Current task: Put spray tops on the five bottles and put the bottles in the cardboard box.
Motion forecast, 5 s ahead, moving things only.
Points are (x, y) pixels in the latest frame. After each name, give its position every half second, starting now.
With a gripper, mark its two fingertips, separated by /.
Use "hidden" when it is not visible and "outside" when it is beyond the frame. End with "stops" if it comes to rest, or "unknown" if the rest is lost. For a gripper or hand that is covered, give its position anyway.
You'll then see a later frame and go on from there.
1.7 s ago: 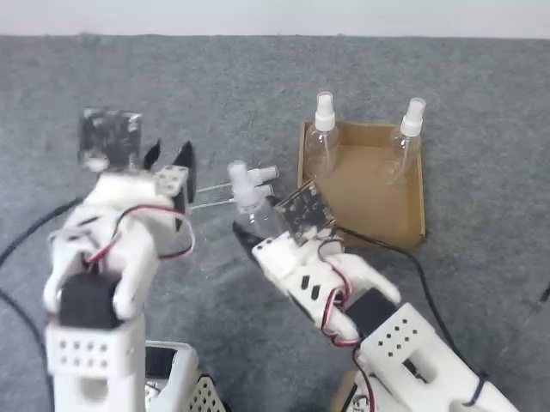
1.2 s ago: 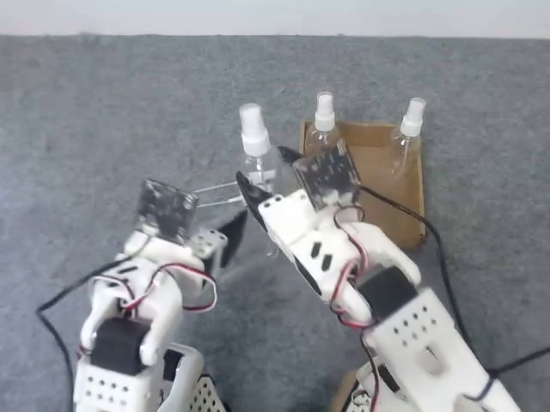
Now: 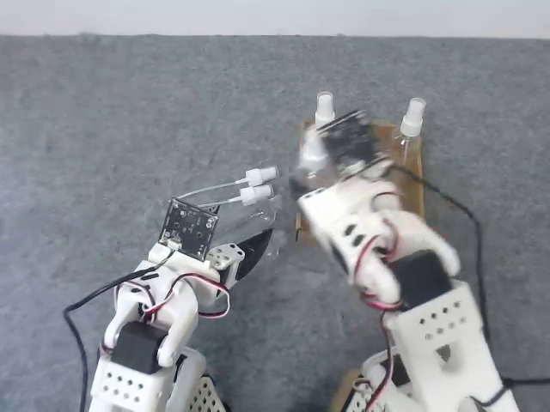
clear bottle with white spray top: (321, 174) (352, 154) (342, 156) (339, 167) (340, 173) (341, 179) (341, 183) (341, 183) hidden (342, 181) (342, 181)
left gripper: (219, 205)/(272, 228) (188, 194)/(196, 194) (182, 191)/(188, 192) (183, 191)/(189, 192) (183, 192)/(189, 193) (183, 193)/(189, 194) (183, 193)/(189, 194) (183, 193)/(189, 194) (183, 193)/(189, 194) (182, 194)/(188, 196) (182, 200)/(195, 211)
right gripper: (290, 178)/(333, 158) (331, 148)/(372, 142) (322, 152)/(360, 146) (321, 158)/(358, 155) (319, 163)/(359, 159) (317, 167)/(360, 163) (315, 171)/(362, 164) (314, 172)/(364, 163) (317, 158)/(367, 151) (328, 191)/(379, 180) (304, 239)/(350, 216)

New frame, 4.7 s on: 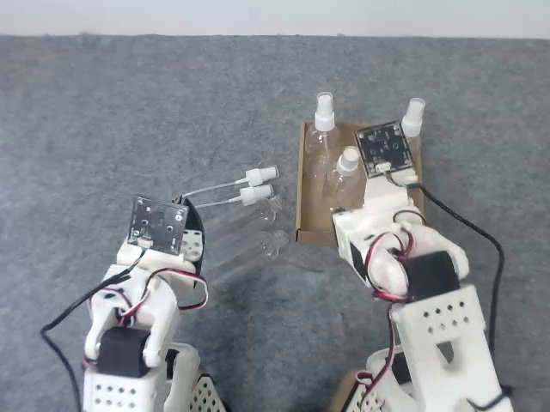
clear plastic bottle: (243, 256) (243, 256) (243, 256) (242, 247) (242, 243) (244, 245) (245, 248) (247, 245) (333, 279) (391, 282) (381, 281)
clear plastic bottle: (241, 222) (241, 222) (241, 222) (240, 214) (240, 212) (240, 215) (240, 215) (243, 221) (249, 232) stops
white spray top with tube: (245, 179) (245, 179) (245, 179) (241, 170) stops
white spray top with tube: (240, 198) (240, 198) (240, 198) (235, 188) hidden (234, 184) stops
left gripper: (181, 195)/(187, 197) (182, 204)/(200, 220) (215, 221)/(246, 254) (218, 217)/(251, 252) (216, 225)/(249, 263) (215, 248)/(247, 288) (216, 255)/(241, 289) (211, 254)/(235, 288) (294, 280)/(311, 316) (366, 283)/(378, 318) (366, 252)/(387, 296)
right gripper: (333, 209)/(384, 196) (284, 260)/(327, 230) (384, 254)/(421, 235) (446, 278)/(481, 265) (472, 288)/(506, 276) (472, 288)/(506, 276) (472, 288)/(506, 276) (481, 279)/(520, 270) outside outside outside

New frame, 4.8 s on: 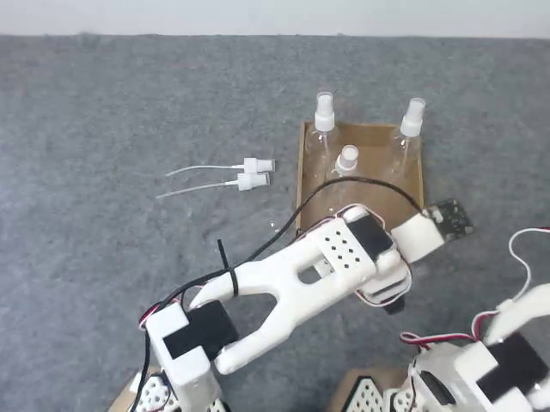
clear plastic bottle: (382, 281) (379, 282) (379, 282) (389, 279) (429, 285) hidden hidden hidden hidden hidden hidden
white spray top with tube: (239, 167) (239, 167) (239, 167) (239, 167) (239, 167) (239, 167) (239, 167) (239, 167) (239, 168) (240, 170) (225, 194)
white spray top with tube: (234, 184) (234, 184) (234, 184) (234, 184) (234, 184) (234, 184) (234, 184) (234, 184) (234, 184) (234, 184) (229, 209)
left gripper: (379, 264)/(399, 312) (345, 233)/(370, 272) (241, 188)/(271, 223) (201, 176)/(233, 208) (196, 176)/(229, 207) (196, 175)/(229, 206) (197, 181)/(230, 211) (206, 170)/(237, 193) (221, 162)/(252, 179) (237, 154)/(268, 167) (213, 172)/(244, 184)
right gripper: outside outside (414, 259)/(455, 233) (372, 278)/(411, 251) (391, 286)/(431, 264) (450, 296)/(488, 277) (494, 296)/(526, 283) (498, 278)/(529, 263) (496, 273)/(526, 255) (494, 273)/(523, 253) (493, 273)/(522, 252)

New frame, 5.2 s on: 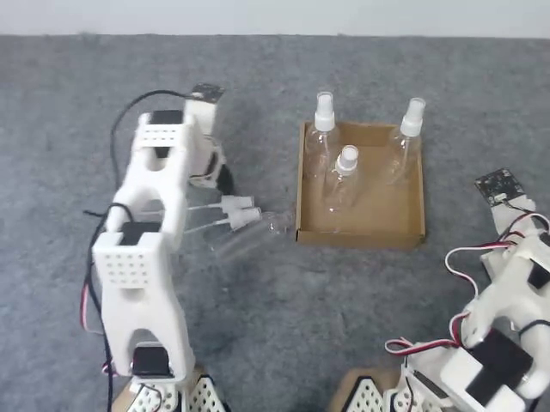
white spray top with tube: (218, 206) (218, 206) (219, 202) (220, 198) (220, 198) (221, 198) (202, 189) (182, 179) (179, 177) (172, 176) (159, 163)
left gripper: (199, 181)/(231, 194) (182, 169)/(212, 185) (204, 175)/(229, 195) (223, 180)/(244, 204) (228, 182)/(247, 204) (234, 185)/(251, 205) (214, 174)/(230, 190) (192, 165)/(207, 176) (183, 172)/(200, 185) (172, 172)/(191, 182) (153, 153)/(178, 158)
right gripper: (493, 273)/(522, 252) (493, 273)/(522, 252) (493, 273)/(522, 252) (493, 274)/(522, 253) (489, 277)/(519, 256) (486, 281)/(516, 259) (494, 284)/(525, 263) (502, 288)/(533, 267) (497, 287)/(529, 268) (490, 260)/(524, 244) (447, 218)/(487, 204)

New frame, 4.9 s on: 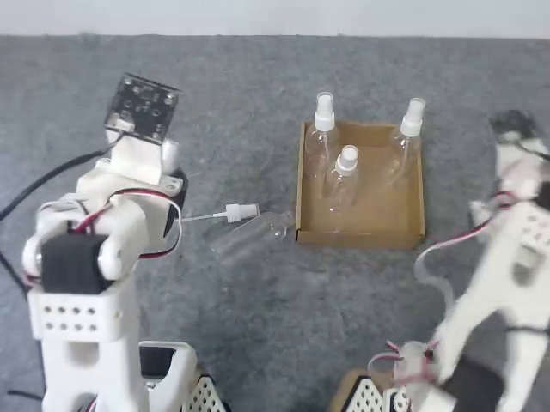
clear plastic bottle: hidden (348, 219) (278, 243) (260, 232) (256, 239) (259, 233) (260, 225) (265, 221) (266, 218) stops
white spray top with tube: (163, 172) (143, 130) (155, 91) (187, 106) (197, 99) (202, 114) (210, 146) (240, 167) (240, 170) (240, 176) (252, 173)
left gripper: (160, 162)/(181, 168) (128, 117)/(162, 115) (130, 72)/(168, 61) (167, 87)/(198, 78) (178, 78)/(208, 70) (185, 95)/(213, 88) (195, 130)/(223, 128) (229, 150)/(255, 155) (214, 145)/(257, 155) (156, 123)/(201, 123) (198, 139)/(237, 145)
right gripper: (478, 215)/(517, 203) (325, 233)/(363, 208) (258, 256)/(293, 228) (235, 239)/(272, 209) (230, 246)/(266, 215) (233, 240)/(269, 210) (232, 230)/(270, 200) (235, 225)/(271, 194) (235, 222)/(277, 195) stops

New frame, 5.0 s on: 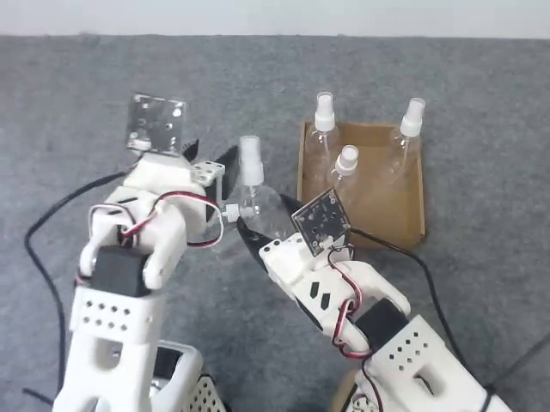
clear plastic bottle: (267, 216) (267, 216) (268, 215) (270, 204) (262, 142) (241, 172) (299, 173) (358, 174) (404, 177) (401, 179) (399, 181)
white spray top with tube: (252, 173) (247, 175) (251, 173) (253, 160) (247, 93) (218, 130) (289, 135) (361, 139) (418, 145) (421, 147) (417, 149)
left gripper: (198, 139)/(237, 145) (178, 115)/(220, 118) (194, 140)/(235, 147) (175, 161)/(220, 169) (206, 202)/(266, 227) (207, 186)/(265, 230) (208, 187)/(247, 215) (208, 187)/(228, 201) (209, 187)/(214, 189) stops
right gripper: (237, 220)/(279, 194) (237, 220)/(278, 194) (238, 217)/(281, 192) (242, 205)/(287, 182) (234, 143)/(275, 124) (214, 182)/(252, 160) (275, 176)/(314, 162) (337, 171)/(376, 165) (384, 166)/(425, 168) (386, 159)/(425, 172) (383, 164)/(421, 172)

